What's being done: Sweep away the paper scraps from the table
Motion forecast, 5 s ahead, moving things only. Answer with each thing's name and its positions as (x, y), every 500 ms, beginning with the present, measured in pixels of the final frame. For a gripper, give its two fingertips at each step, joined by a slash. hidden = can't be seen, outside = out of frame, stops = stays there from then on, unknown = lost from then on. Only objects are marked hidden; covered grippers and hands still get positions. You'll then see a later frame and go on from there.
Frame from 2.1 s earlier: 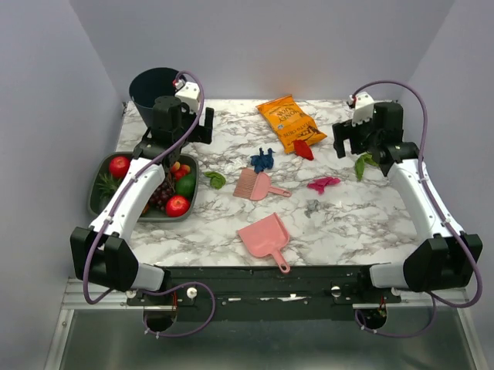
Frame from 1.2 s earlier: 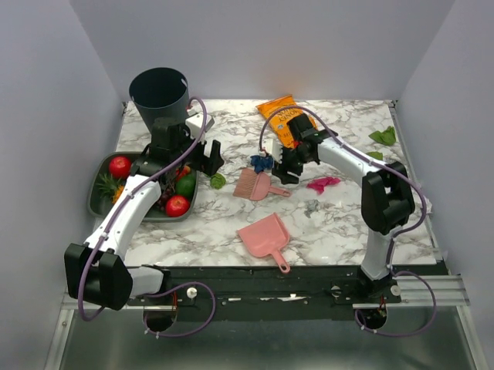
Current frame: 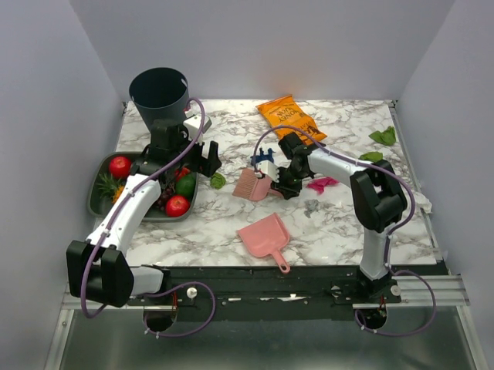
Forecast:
pink hand brush: (259, 185) (259, 187) (263, 183) (264, 165) (265, 155) (259, 155) (255, 158) (257, 161) (262, 157) stops
robot's left gripper: (199, 152)/(220, 163) (203, 157)/(224, 164) (209, 161)/(228, 171) (226, 125)/(237, 148) (244, 129)/(249, 152) (256, 146)/(257, 156) (258, 149)/(258, 149) (250, 163)/(250, 164) (260, 151)/(260, 152) (263, 149)/(263, 150) (265, 149)/(265, 149)
robot's right gripper: (285, 199)/(285, 193) (285, 196)/(286, 195) (294, 186)/(294, 186) (298, 165)/(298, 164) (296, 142)/(296, 142) (290, 141)/(290, 141) (290, 145)/(286, 127) (299, 142)/(307, 121) (291, 150)/(292, 134) (285, 148)/(286, 139) (283, 144)/(284, 137)

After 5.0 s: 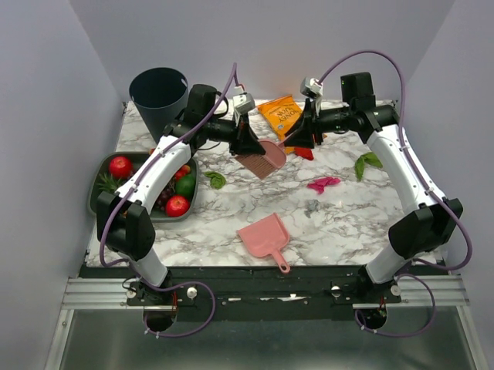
pink hand brush: (266, 156) (266, 151) (266, 151) (266, 154) (272, 157) (299, 173) (307, 183) (308, 182) (309, 180) (310, 178) (310, 173)
robot's left gripper: (265, 149)/(265, 149) (264, 145)/(264, 146) (263, 145)/(264, 146) (263, 147)/(263, 148) (257, 140)/(260, 149) (235, 184)/(240, 197) (242, 226)/(235, 236) (250, 242)/(244, 247) (248, 241)/(244, 244) (251, 182)/(248, 189) (243, 198)/(250, 207)
robot's right gripper: (283, 144)/(284, 137) (282, 147)/(283, 141) (282, 146)/(283, 141) (282, 145)/(282, 141) (284, 146)/(285, 145) (313, 174)/(314, 173) (317, 177)/(318, 176) (319, 175)/(320, 175) (321, 178)/(322, 177) (323, 174)/(324, 173) (321, 170)/(322, 169)

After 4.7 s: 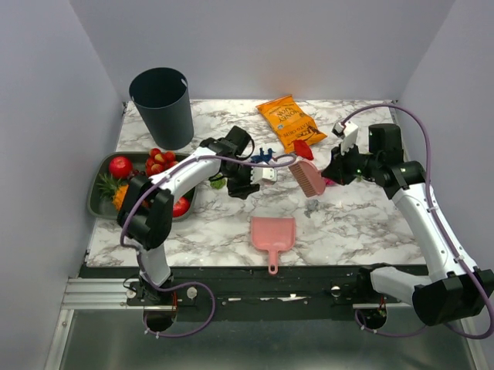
pink hand brush: (311, 177) (309, 170) (308, 169) (308, 169) (312, 168) (312, 165) (310, 163) (310, 164) (312, 167) (315, 170) (316, 171)
pink dustpan: (273, 240) (273, 240) (278, 243) (271, 239) (265, 234) (264, 234) (264, 234) (257, 233) (251, 226) (249, 222) (249, 222)
robot's left gripper: (247, 187)/(246, 199) (245, 210)/(254, 217) (251, 223)/(261, 228) (254, 224)/(257, 225) (257, 199)/(257, 199) (244, 195)/(249, 200) (248, 212)/(254, 218) (253, 217)/(254, 217) (244, 202)/(247, 206) (221, 197)/(227, 215) (215, 218)/(218, 241)
robot's right gripper: (323, 173)/(324, 172) (319, 165)/(320, 165) (319, 163)/(320, 162) (320, 164)/(321, 163) (322, 163)/(323, 162) (324, 163)/(325, 162) (319, 158)/(320, 157) (319, 159)/(320, 159) (321, 160)/(322, 159) (325, 165)/(326, 165) (326, 167)/(327, 166)

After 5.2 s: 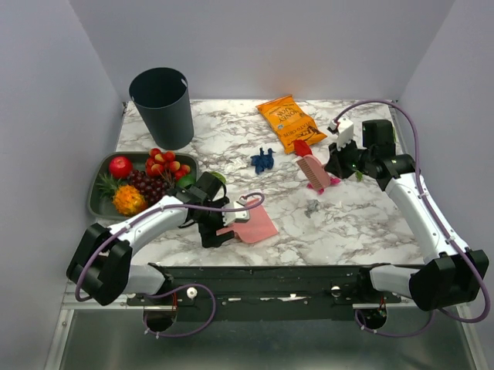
pink hand brush: (316, 171) (316, 172) (316, 173) (352, 165) (387, 156) hidden hidden (383, 199) (375, 191) (365, 189) (311, 193)
pink dustpan: (249, 222) (249, 222) (249, 222) (250, 220) (251, 218) (251, 216) (251, 217) (251, 217) (252, 216) (254, 213) (257, 215)
magenta paper scrap: (323, 184) (323, 184) (323, 184) (323, 184) (323, 184) (323, 184) (323, 184) (323, 184) (323, 184) (315, 185) (283, 190)
grey paper scrap: (312, 207) (312, 207) (312, 207) (312, 207) (312, 207) (312, 207) (312, 207) (312, 207) (312, 207) (308, 210) (290, 220)
robot's left gripper: (217, 223)/(220, 246) (220, 226)/(225, 244) (220, 226)/(224, 240) (220, 229)/(221, 236) (220, 221)/(221, 227) (221, 219)/(223, 226) (221, 222)/(222, 228) (221, 222)/(222, 228) (222, 221)/(223, 227) (223, 215)/(225, 222) (227, 217)/(227, 223)
robot's right gripper: (326, 167)/(327, 167) (326, 168)/(327, 167) (326, 169)/(327, 168) (328, 168)/(329, 168) (371, 144)/(373, 144) (421, 155)/(422, 155) (412, 197)/(413, 197) (380, 192)/(381, 192) (384, 184)/(385, 184) (369, 183)/(370, 182) (308, 191)/(308, 190)

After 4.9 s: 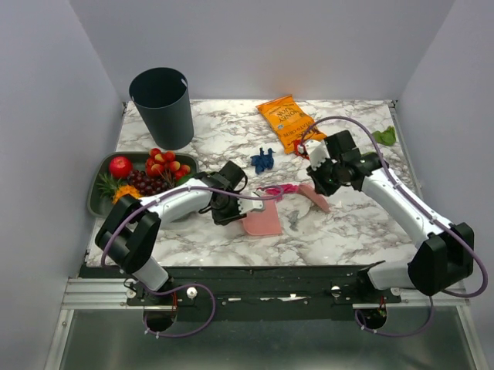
pink hand brush: (316, 194) (286, 188) (301, 151) (298, 163) (277, 185) (283, 182) (288, 171) (300, 162) (301, 170) stops
pink dustpan: (256, 216) (260, 214) (249, 216) (244, 211) (250, 207) (253, 205) (258, 203) (262, 189) (253, 138) (226, 88) (180, 63)
magenta paper scrap: (283, 190) hidden (283, 186) (283, 186) (263, 202) (268, 198) (271, 196) (272, 183) (262, 129) (230, 77) (185, 49)
grey paper scrap: (294, 220) (272, 219) (259, 220) (255, 216) (255, 214) (260, 212) (262, 211) (263, 199) (257, 149) (230, 98) (187, 69)
white paper scrap: (287, 207) (262, 214) (249, 216) (245, 212) (246, 210) (252, 206) (255, 205) (257, 194) (249, 143) (222, 93) (179, 66)
robot's left gripper: (225, 218)/(226, 224) (231, 215)/(232, 222) (217, 220)/(218, 226) (213, 216)/(215, 222) (219, 211)/(221, 217) (224, 209)/(226, 216) (228, 207)/(230, 213) (229, 197)/(232, 203) (222, 159)/(226, 165) (197, 115)/(203, 120) (159, 92)/(167, 95)
robot's right gripper: (316, 191)/(317, 190) (294, 179)/(294, 179) (302, 149)/(303, 148) (297, 162)/(297, 162) (271, 180)/(271, 179) (287, 173)/(288, 172) (290, 166)/(290, 165) (306, 156)/(306, 155) (307, 165)/(308, 164) (307, 164)/(307, 164) (303, 163)/(304, 163)

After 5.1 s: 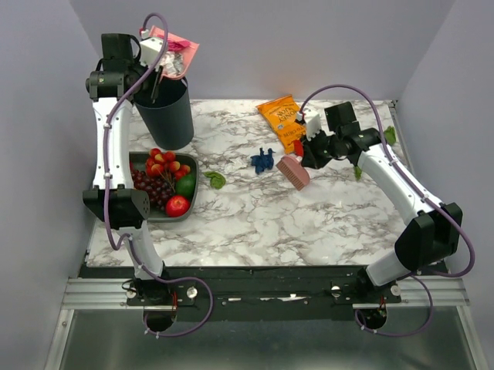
pink hand brush: (296, 170) (294, 174) (293, 175) (293, 175) (293, 175) (284, 171) (238, 151) (225, 162) (239, 181) (271, 177) (244, 148)
pink dustpan: (170, 59) (139, 66) (126, 55) (133, 64) (133, 63) (128, 52) (125, 52) (135, 66) (174, 95) (205, 120) (198, 147)
magenta paper scrap: (175, 45) (134, 49) (134, 52) hidden hidden hidden hidden hidden hidden hidden hidden
white paper scrap: (169, 62) (146, 69) (140, 65) (147, 66) (170, 101) hidden hidden hidden hidden hidden hidden
green paper scrap: (216, 180) (216, 180) (216, 180) (216, 180) (216, 180) (216, 180) (216, 180) (214, 180) (226, 195) (264, 202) (264, 202)
robot's left gripper: (148, 90)/(155, 94) (109, 95)/(117, 100) (96, 85)/(102, 91) (103, 83)/(106, 91) (101, 78)/(104, 85) (91, 64)/(95, 71) (94, 77)/(103, 81) (110, 107)/(118, 111) (148, 123)/(155, 128) (175, 142)/(180, 148) (163, 168)/(168, 174)
robot's right gripper: (302, 164)/(303, 163) (301, 167)/(302, 166) (300, 168)/(301, 167) (300, 167)/(301, 167) (300, 168)/(301, 167) (296, 164)/(297, 163) (249, 137)/(249, 136) (233, 153)/(234, 153) (249, 170)/(249, 170) (280, 169)/(280, 168) (253, 140)/(253, 139)

